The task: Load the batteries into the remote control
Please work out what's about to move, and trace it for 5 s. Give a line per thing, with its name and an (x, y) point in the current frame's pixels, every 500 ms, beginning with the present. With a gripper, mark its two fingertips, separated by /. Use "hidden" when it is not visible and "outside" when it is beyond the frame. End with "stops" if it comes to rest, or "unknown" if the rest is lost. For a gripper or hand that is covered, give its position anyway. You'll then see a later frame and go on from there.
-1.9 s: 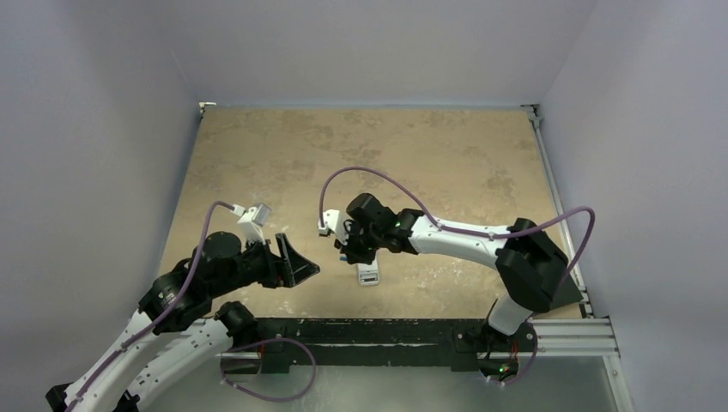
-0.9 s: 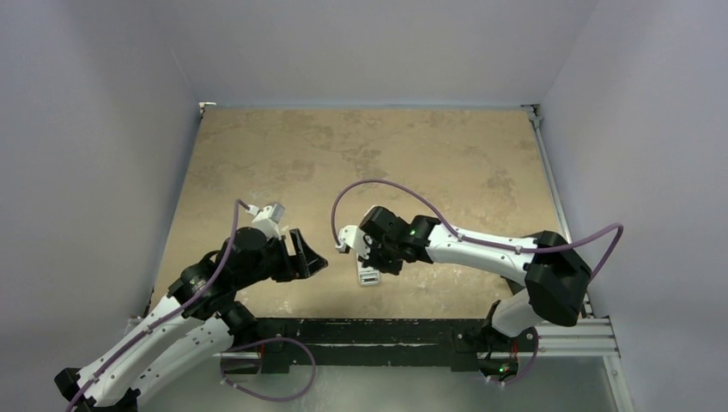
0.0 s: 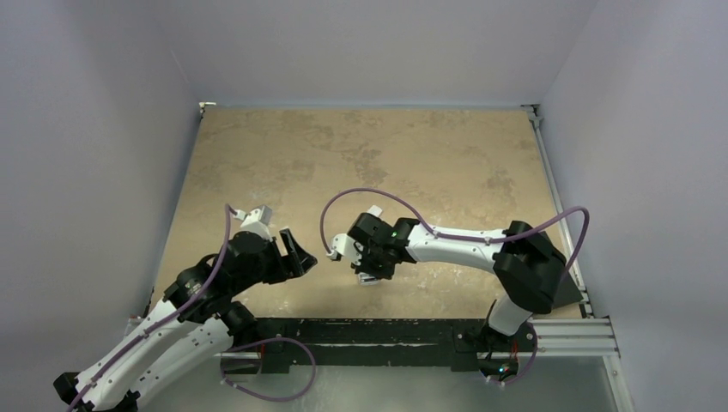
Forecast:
robot's left gripper: (295, 266)/(315, 261) (295, 266)/(315, 260) (294, 267)/(314, 262) (295, 269)/(315, 264) (301, 272)/(321, 267) (317, 278)/(336, 274) (331, 277)/(348, 274) (339, 279)/(352, 277) (345, 276)/(353, 275) (347, 276)/(353, 275) (351, 277)/(356, 276)
robot's right gripper: (377, 275)/(377, 275) (372, 277)/(372, 276) (369, 279)/(370, 273) (365, 274)/(367, 266) (369, 255)/(372, 250) (379, 254)/(388, 249) (379, 264)/(381, 263) (375, 271)/(380, 270) stops

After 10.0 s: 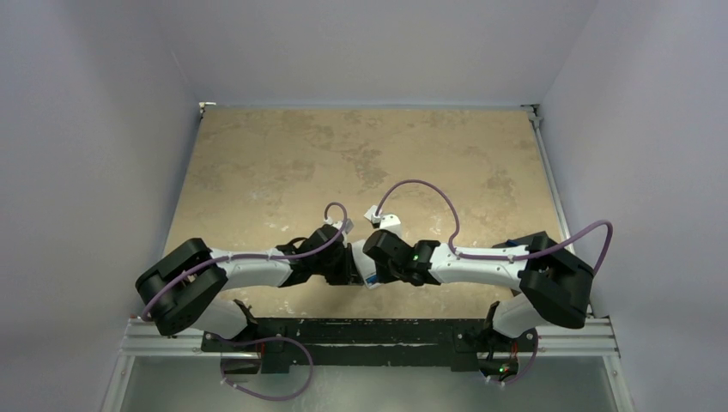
robot's left gripper: (363, 282)/(363, 282) (363, 282)/(363, 282) (364, 282)/(364, 282) (363, 282)/(363, 282) (363, 281)/(363, 281) (363, 281)/(363, 281) (361, 280)/(361, 280) (353, 270)/(358, 270) (335, 259)/(351, 260) (325, 249)/(348, 252) (323, 249)/(346, 254)
robot's right gripper: (377, 273)/(380, 272) (377, 273)/(378, 273) (373, 275)/(374, 275) (372, 278)/(373, 278) (370, 278)/(372, 277) (368, 279)/(369, 279) (370, 273)/(381, 270) (375, 258)/(398, 252) (372, 230)/(402, 217) (365, 218)/(391, 199) (366, 224)/(389, 207)

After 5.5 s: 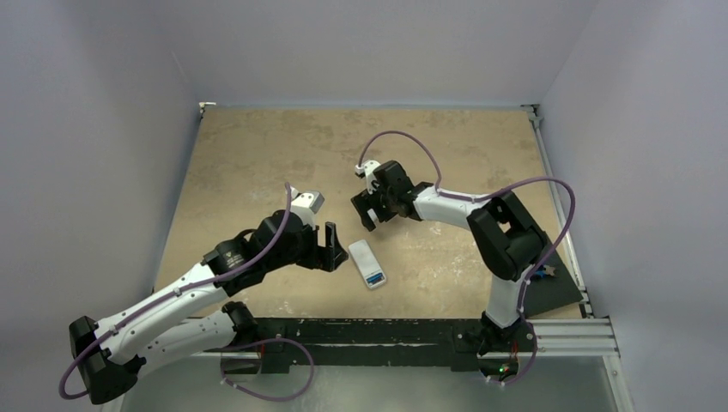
robot's left gripper: (323, 249)/(347, 255) (323, 249)/(347, 255) (323, 249)/(347, 256) (324, 249)/(348, 256) (324, 250)/(348, 256) (324, 251)/(348, 257) (321, 250)/(345, 256) (311, 239)/(337, 244) (305, 236)/(331, 243) stops
robot's right gripper: (363, 222)/(385, 207) (364, 219)/(382, 206) (366, 219)/(381, 206) (368, 218)/(381, 207) (370, 219)/(382, 210) (373, 214)/(386, 206) (372, 241)/(386, 232) (372, 269)/(387, 262) (370, 283)/(385, 277) stops

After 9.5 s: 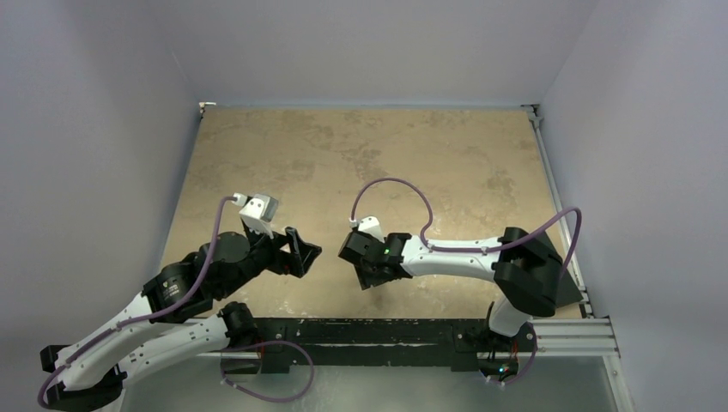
robot's left gripper: (293, 239)/(320, 248) (293, 239)/(320, 248) (293, 239)/(320, 249) (292, 239)/(319, 249) (292, 239)/(319, 249) (294, 239)/(321, 249) (301, 241)/(330, 250) (324, 239)/(350, 246) (354, 232)/(361, 233) (372, 224)/(372, 224) (373, 234)/(373, 234)
robot's right gripper: (367, 280)/(383, 274) (367, 281)/(383, 276) (366, 280)/(383, 274) (366, 279)/(383, 274) (363, 280)/(386, 273) (360, 275)/(386, 267) (370, 274)/(395, 267) (382, 275)/(403, 271) (388, 275)/(405, 271) stops

